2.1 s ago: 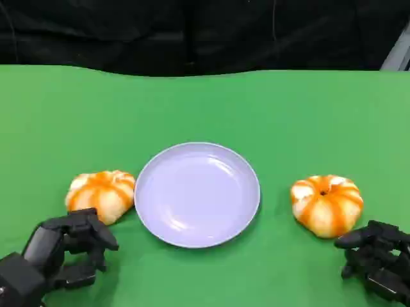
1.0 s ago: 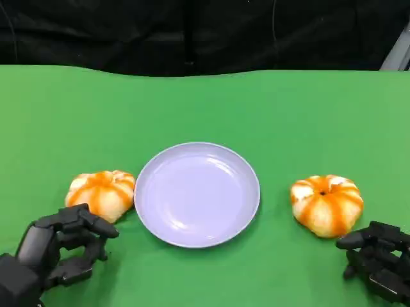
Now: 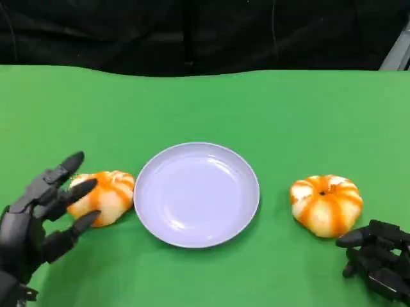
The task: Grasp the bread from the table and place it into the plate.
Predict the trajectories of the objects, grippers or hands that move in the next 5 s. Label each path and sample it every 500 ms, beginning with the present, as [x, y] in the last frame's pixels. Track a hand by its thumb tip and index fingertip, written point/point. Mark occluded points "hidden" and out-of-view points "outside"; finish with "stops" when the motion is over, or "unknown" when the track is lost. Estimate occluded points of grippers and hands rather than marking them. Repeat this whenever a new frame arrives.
orange-striped bread bun: [101, 198] [101, 198] [101, 198] [101, 198] [101, 198] [101, 198] [102, 197] [101, 197] [100, 195] [99, 191] [98, 187]
left robot hand: [99, 212]/[83, 153] [104, 217]/[95, 155] [112, 223]/[111, 163] [115, 229]/[115, 166] [115, 234]/[116, 174] [113, 231]/[115, 176] [108, 227]/[117, 178] [106, 224]/[118, 181] [105, 221]/[117, 184] [105, 218]/[113, 181] [105, 216]/[110, 179]

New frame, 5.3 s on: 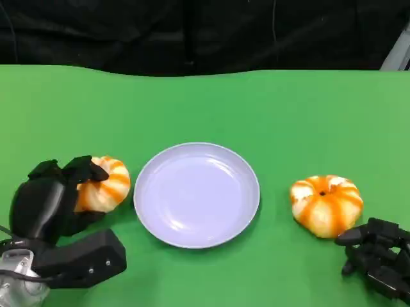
orange-striped bread bun: [97, 184] [111, 176] [130, 177] [145, 181] [153, 185] [158, 187] [164, 193] [168, 196] [168, 196] [169, 197] [174, 199]
left robot hand: [104, 214]/[108, 177] [118, 206]/[120, 169] [136, 209]/[140, 171] [149, 215]/[155, 177] [156, 219]/[164, 181] [160, 222]/[169, 184] [165, 227]/[176, 188] [168, 230]/[180, 191] [168, 230]/[180, 191] [168, 230]/[181, 192] [171, 232]/[186, 194]
right robot hand: [344, 273]/[336, 241] [344, 274]/[336, 241] [345, 276]/[337, 244] [344, 278]/[336, 247] [342, 279]/[334, 248] [341, 279]/[332, 248] [339, 286]/[330, 255] [337, 290]/[328, 260] [337, 290]/[328, 260] [337, 291]/[328, 260] [336, 293]/[329, 264]

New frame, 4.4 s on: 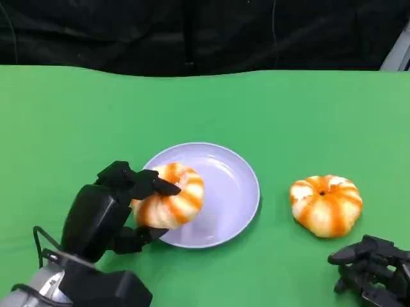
orange-striped bread bun: [168, 196] [172, 199] [179, 200] [179, 201] [180, 201] [182, 210] [182, 209] [181, 203] [178, 189] [176, 181] [175, 177]
left robot hand: [168, 230]/[180, 191] [170, 232]/[184, 194] [176, 233]/[192, 196] [176, 234]/[192, 197] [176, 234]/[193, 197] [174, 242]/[196, 204] [174, 242]/[196, 203] [173, 236]/[195, 197] [169, 221]/[193, 184] [167, 212]/[192, 176] [166, 208]/[191, 171]
right robot hand: [337, 290]/[328, 260] [336, 293]/[329, 263] [336, 295]/[329, 268] [336, 295]/[329, 268] [336, 297]/[329, 269] [334, 296]/[327, 268] [334, 296]/[327, 268] [334, 296]/[327, 267] [334, 294]/[326, 264] [333, 293]/[326, 263] [333, 292]/[325, 261]

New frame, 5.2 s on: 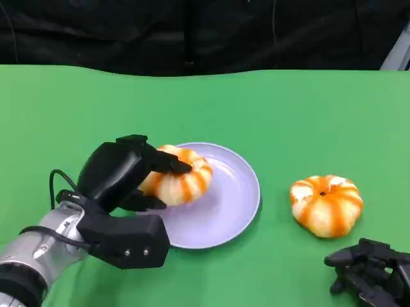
orange-striped bread bun: [175, 175] [178, 179] [179, 180] [179, 188] [180, 197] [180, 205] stops
left robot hand: [166, 206]/[191, 169] [169, 210]/[195, 172] [170, 210]/[195, 173] [177, 208]/[199, 166] [186, 205]/[203, 156] [193, 201]/[206, 145] [193, 193]/[203, 130] [185, 188]/[193, 126] [177, 184]/[182, 121] [168, 179]/[172, 116] [153, 187]/[156, 127]

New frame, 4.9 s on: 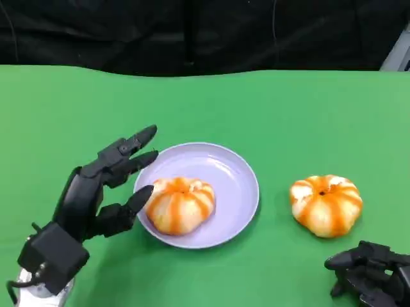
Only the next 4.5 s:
left robot hand: [153, 187]/[156, 127] [153, 187]/[156, 128] [121, 229]/[127, 174] [110, 231]/[114, 179] [110, 228]/[111, 178] [110, 228]/[111, 178] [110, 228]/[111, 178] [106, 230]/[109, 187] [104, 237]/[115, 223] [104, 238]/[115, 224]
right robot hand: [333, 294]/[325, 265] [333, 294]/[325, 265] [339, 301]/[332, 271] [340, 306]/[334, 277] [340, 306]/[334, 278] [340, 306]/[334, 278] [340, 306]/[334, 278] [339, 306]/[333, 275] stops

